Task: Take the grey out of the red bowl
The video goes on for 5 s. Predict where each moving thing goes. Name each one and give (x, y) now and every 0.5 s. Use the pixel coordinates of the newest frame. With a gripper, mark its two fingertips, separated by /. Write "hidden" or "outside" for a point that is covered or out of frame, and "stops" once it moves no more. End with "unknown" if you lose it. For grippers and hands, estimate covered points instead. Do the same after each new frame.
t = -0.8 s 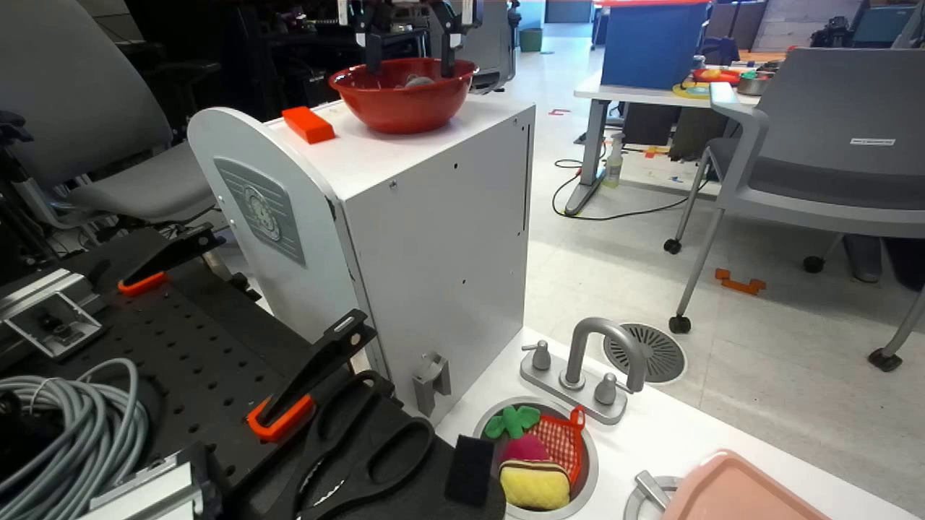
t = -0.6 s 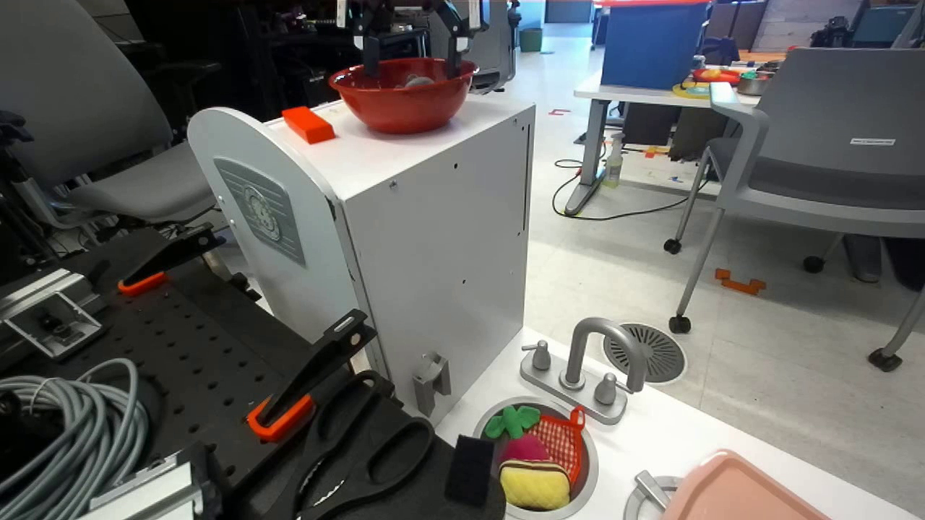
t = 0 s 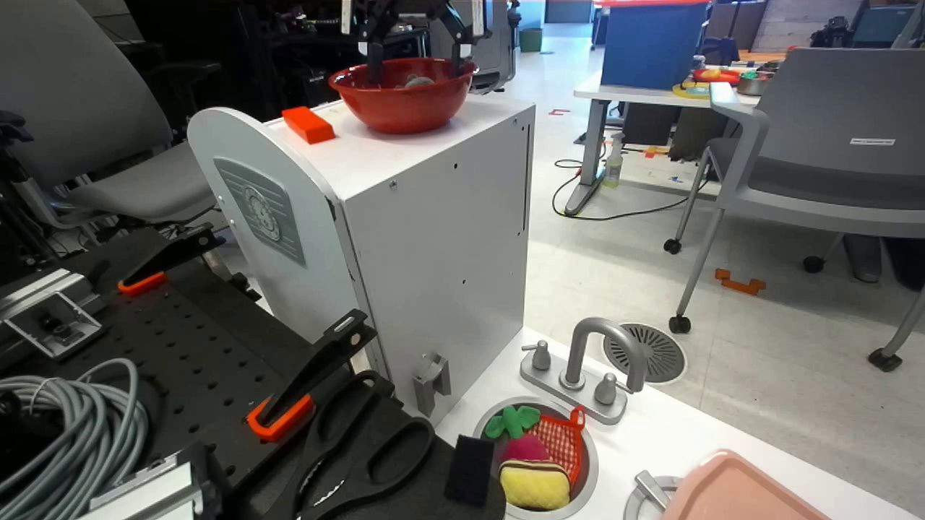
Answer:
grey plush toy: (418, 92) (418, 92) (419, 92) (422, 90) (424, 70) (429, 37) (437, 9) hidden hidden hidden hidden
robot gripper: (376, 81)/(455, 77) (386, 87)/(447, 81) (409, 90)/(425, 87) (411, 88)/(422, 87) (412, 68)/(421, 66) (416, 33)/(424, 31) (422, 4)/(431, 3) outside outside outside outside

